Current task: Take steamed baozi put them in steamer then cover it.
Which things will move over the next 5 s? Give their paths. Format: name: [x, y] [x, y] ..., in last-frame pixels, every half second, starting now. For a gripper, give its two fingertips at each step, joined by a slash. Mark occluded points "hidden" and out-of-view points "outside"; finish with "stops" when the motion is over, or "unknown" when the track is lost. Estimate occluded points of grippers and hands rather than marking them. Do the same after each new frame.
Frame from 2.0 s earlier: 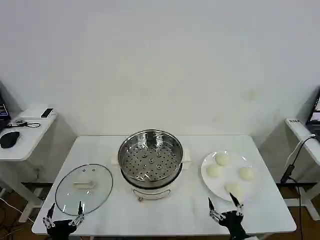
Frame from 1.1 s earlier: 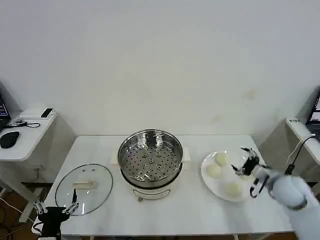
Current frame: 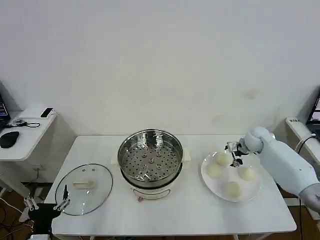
white baozi: [222, 159] [222, 159] [222, 157] [220, 143] [198, 122] [163, 125] [151, 138] [148, 142] stops
left gripper: [34, 187]/[66, 185] [34, 188]/[66, 185] [34, 189]/[66, 186] [36, 188]/[68, 186] [37, 188]/[69, 185] [34, 186]/[67, 182] [32, 187]/[65, 184] [31, 188]/[64, 184] [31, 188]/[64, 185] [39, 185]/[69, 183] [48, 174]/[77, 176]
right gripper: [230, 166]/[225, 149] [226, 165]/[221, 151] [225, 162]/[221, 150] [222, 149]/[219, 137] [200, 128]/[196, 115] [168, 130]/[160, 119] [159, 142]/[147, 132] [156, 145]/[143, 136] [158, 147]/[140, 133] [166, 134]/[147, 119] [198, 141]/[186, 124]

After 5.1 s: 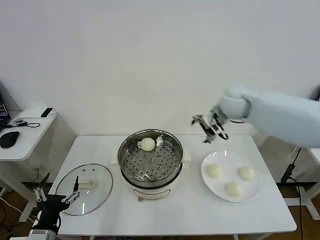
white baozi: [214, 170] [214, 170] [214, 170] [214, 170] [214, 170] [214, 150] [188, 139] [157, 136] [140, 150] [134, 154] [134, 157]
right gripper: [203, 143]/[191, 125] [208, 155]/[198, 137] [212, 167]/[206, 150] [217, 179]/[213, 162] [216, 176]/[213, 163] [216, 156]/[213, 143] [189, 145]/[187, 132] [160, 142]/[157, 129] [143, 156]/[138, 143] [137, 161]/[130, 147] [139, 162]/[130, 147]

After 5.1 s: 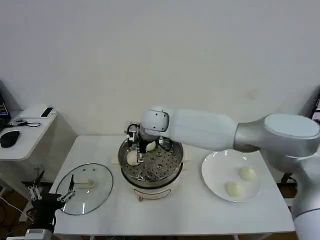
white baozi: [234, 189] [234, 189] [234, 189] [234, 189] [234, 189] [234, 189] [234, 189] [230, 173] [219, 149] [183, 129] [171, 144]
left gripper: [44, 170]/[73, 174] [50, 168]/[79, 172] [53, 170]/[82, 174] [56, 173]/[83, 178] [54, 176]/[81, 181] [52, 176]/[80, 181] [52, 176]/[79, 181] [52, 175]/[79, 180] [51, 173]/[79, 178] [45, 173]/[74, 178] [44, 174]/[73, 178]
right gripper: [139, 163]/[130, 146] [171, 150]/[162, 130] [207, 165]/[199, 145] [243, 188]/[237, 167] [245, 198]/[238, 178] [240, 197]/[234, 178] [238, 196]/[234, 180] [233, 180]/[230, 166] [220, 155]/[218, 142] [185, 136]/[181, 123] [175, 150]/[167, 138]

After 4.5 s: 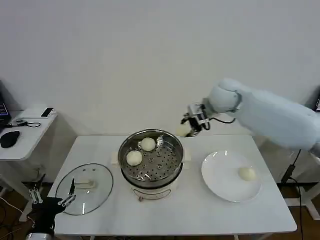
white baozi: [183, 129] [171, 144] [158, 159] [151, 169] stops
left gripper: [45, 173]/[74, 178] [44, 174]/[73, 178] [43, 175]/[72, 179] [42, 175]/[71, 179] [43, 173]/[72, 177] [49, 169]/[78, 174] [56, 168]/[83, 174] [62, 170]/[88, 176] [61, 172]/[87, 178] stops
right gripper: [185, 136]/[181, 123] [175, 150]/[167, 138] [165, 163]/[153, 153] [162, 170]/[143, 159] [167, 161]/[145, 146] [187, 148]/[173, 130] [220, 155]/[212, 136] [254, 174]/[248, 155] [255, 178]/[250, 161] [253, 176]/[249, 161] [250, 174]/[247, 161]

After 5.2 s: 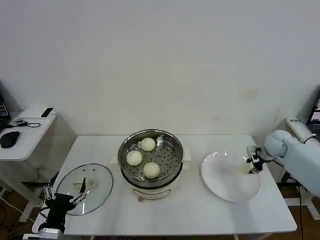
white baozi: [246, 168] [214, 143] [182, 134] [164, 146] [164, 152] stops
left gripper: [58, 172]/[85, 177] [58, 170]/[85, 176] [56, 169]/[83, 175] [53, 169]/[80, 175] [51, 170]/[79, 175] [51, 169]/[79, 174] [49, 169]/[77, 172] [52, 174]/[77, 181] [63, 181]/[77, 192] [73, 179]/[81, 192] [77, 174]/[82, 189]
right gripper: [249, 173]/[246, 161] [215, 149]/[213, 136] [184, 140]/[182, 127] [167, 152]/[164, 139] [167, 158]/[162, 145] [167, 156]/[162, 141] [166, 145]/[168, 121] [189, 134]/[205, 119] [228, 153]/[252, 146] [246, 166]/[272, 162] [248, 170]/[275, 167]

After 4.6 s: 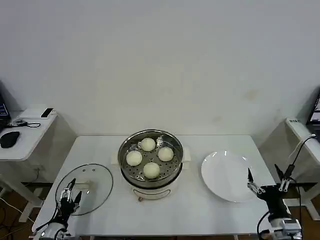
glass lid with cream handle: [84, 190] [84, 189] [84, 189] [81, 185] [74, 175] [66, 165] [81, 153] [116, 146] [136, 149] [145, 153] [150, 155]
left gripper: [75, 178]/[82, 191] [77, 174]/[82, 189] [80, 169]/[82, 187] [78, 163]/[79, 182] [70, 153]/[72, 170] [62, 144]/[64, 159] [78, 132]/[79, 148] [114, 126]/[115, 143] [135, 128]/[136, 145] [143, 131]/[144, 148] [148, 133]/[149, 149]
right gripper: [249, 167]/[275, 164] [248, 171]/[275, 168] [248, 174]/[275, 171] [247, 176]/[274, 173] [244, 176]/[271, 173] [241, 176]/[267, 172] [235, 176]/[261, 172] [228, 176]/[253, 171] [224, 177]/[249, 172] [222, 178]/[246, 173] [221, 179]/[245, 173]

